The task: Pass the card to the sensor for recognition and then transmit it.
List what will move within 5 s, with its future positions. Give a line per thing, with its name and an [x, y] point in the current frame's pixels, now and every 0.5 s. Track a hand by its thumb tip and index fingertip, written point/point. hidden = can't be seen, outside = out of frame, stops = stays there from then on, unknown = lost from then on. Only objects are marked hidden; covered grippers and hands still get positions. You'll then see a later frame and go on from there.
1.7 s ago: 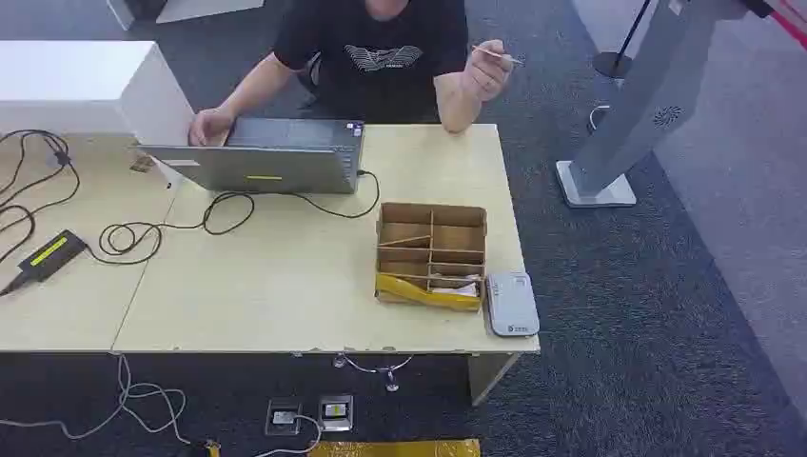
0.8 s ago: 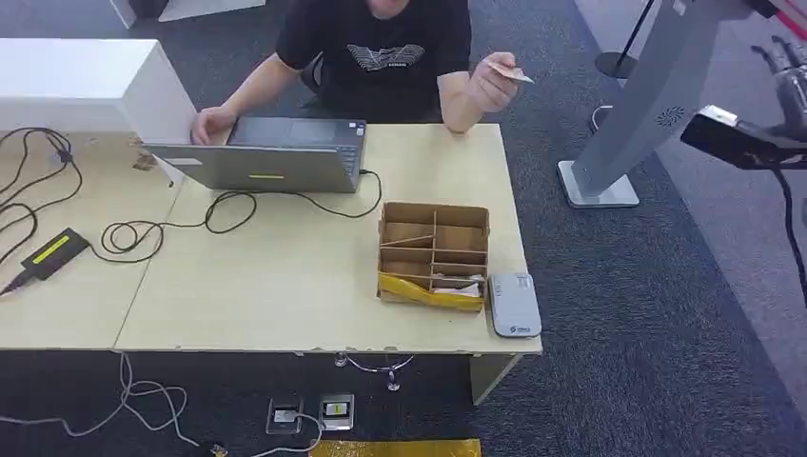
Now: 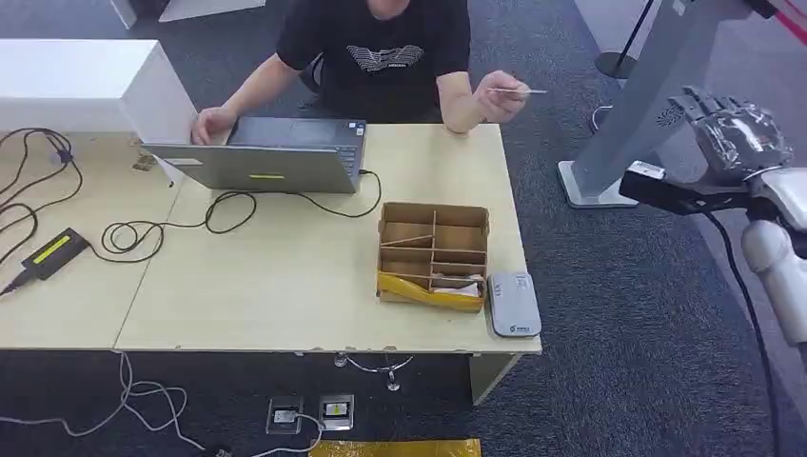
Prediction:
gold card: [520, 91] [540, 110] [560, 129] [580, 148] [585, 140] [590, 133] [593, 165] [595, 198] [608, 234] [585, 274] [548, 304]
robot hand: [663, 179]/[670, 100] [640, 171]/[640, 96] [616, 162]/[611, 91] [593, 154]/[581, 87] [595, 139]/[589, 98] [598, 124]/[598, 110] [603, 161]/[603, 145] [608, 198]/[608, 179] [617, 234]/[618, 216] [594, 276]/[593, 259] [557, 307]/[555, 289]
human hand on the right: [508, 86]/[526, 91] [530, 106]/[548, 109] [552, 125]/[570, 128] [574, 145]/[591, 146] [568, 141]/[583, 134] [562, 138]/[575, 122] [487, 145]/[489, 139] [411, 151]/[403, 155] stops

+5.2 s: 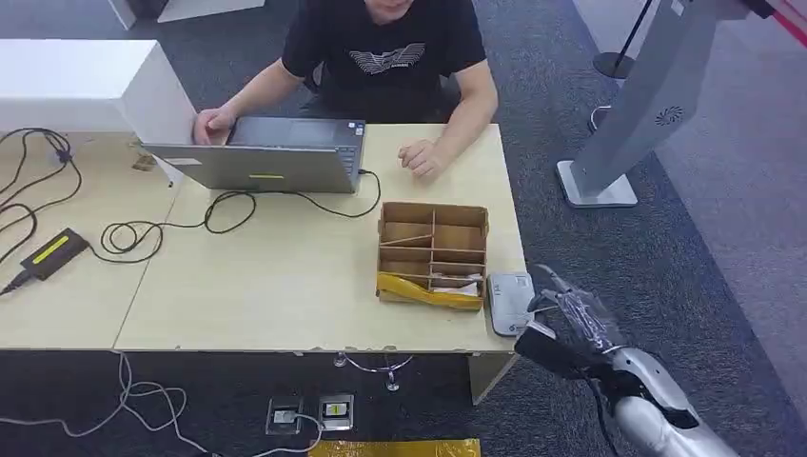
gold card: [533, 312] [527, 323] [527, 326] [560, 284] [593, 255] [548, 224] [517, 208] [507, 206] [432, 163] [411, 159] [410, 156]
robot hand: [541, 314]/[540, 297] [531, 327]/[525, 316] [536, 328]/[531, 318] [564, 285]/[561, 275] [604, 247]/[605, 236] [557, 218]/[558, 204] [526, 206]/[520, 192] [518, 240]/[518, 174] [536, 254]/[532, 182] [572, 288]/[581, 197] [511, 299]/[525, 213]
human hand on the right: [406, 151]/[398, 155] [406, 151]/[398, 155] [405, 151]/[397, 155] [406, 153]/[398, 157] [410, 153]/[403, 158] [448, 152]/[450, 177] [511, 167]/[523, 194] [512, 189]/[522, 188] [432, 159]/[440, 167] [405, 162]/[397, 172] [406, 161]/[399, 171]

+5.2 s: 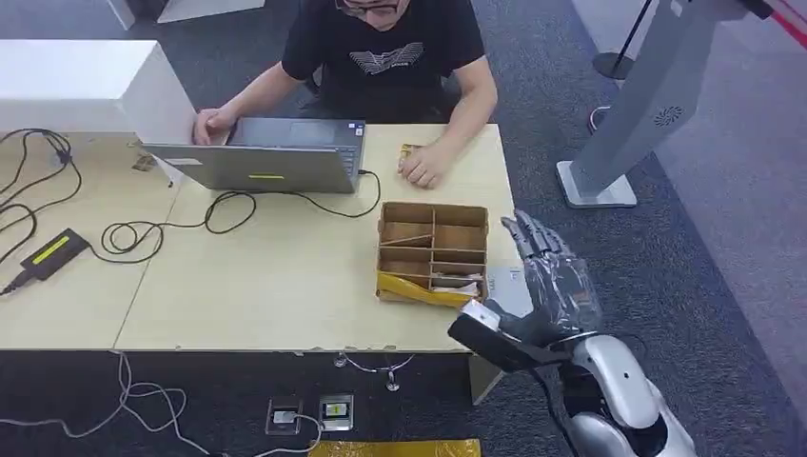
robot hand: [487, 303]/[502, 220] [462, 309]/[474, 225] [446, 309]/[459, 228] [441, 309]/[452, 233] [439, 312]/[450, 239] [439, 309]/[447, 237] [438, 302]/[442, 231] [446, 297]/[449, 228] [454, 294]/[458, 227] [457, 296]/[467, 228] [459, 298]/[475, 229]
human hand on the left: [209, 129]/[207, 144] [209, 130]/[207, 144] [209, 133]/[204, 144] [209, 145]/[195, 151] [206, 168]/[192, 176] [204, 181]/[192, 190] stops

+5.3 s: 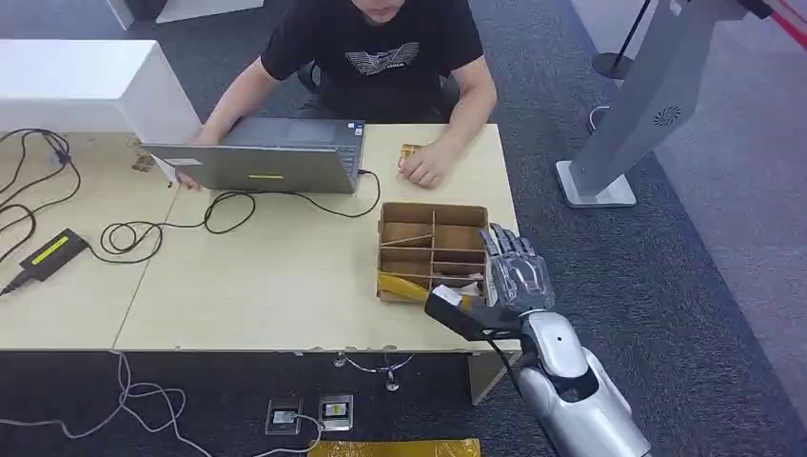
pale card: [456, 276] [456, 276] [456, 276] [456, 276] [457, 276] [454, 274] [455, 218] [474, 169] [444, 154] [415, 139] [415, 147]
robot hand: [460, 299]/[480, 230] [459, 303]/[467, 234] [457, 303]/[460, 235] [457, 301]/[458, 239] [459, 283]/[459, 259] [456, 279]/[456, 263] [464, 212]/[458, 199] [487, 165]/[478, 153] [479, 187]/[483, 146] [472, 210]/[488, 139] [635, 200]/[664, 132]
human hand on the right: [407, 160]/[401, 170] [407, 160]/[401, 170] [407, 160]/[401, 170] [407, 160]/[401, 170] [407, 160]/[401, 170] [407, 160]/[401, 170] [407, 160]/[401, 170] [432, 131]/[446, 148] [425, 133]/[435, 146] [417, 134]/[424, 144] [416, 140]/[422, 151]

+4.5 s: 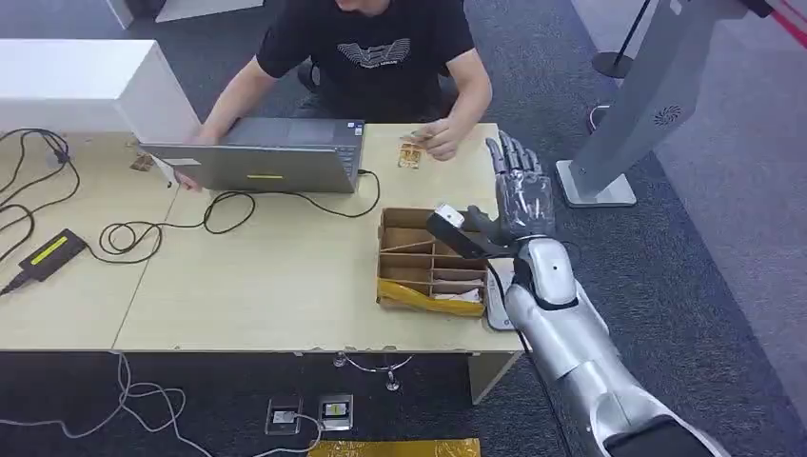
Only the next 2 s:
pale card: [415, 139] [415, 147] [419, 157] [441, 171] [463, 186]
robot hand: [472, 210]/[488, 139] [635, 200]/[664, 132] [765, 192]/[805, 126] outside outside
human hand on the right: [417, 134]/[424, 144] [416, 140]/[422, 151] [420, 147]/[424, 159] [445, 158]/[445, 172] [470, 168]/[467, 184]

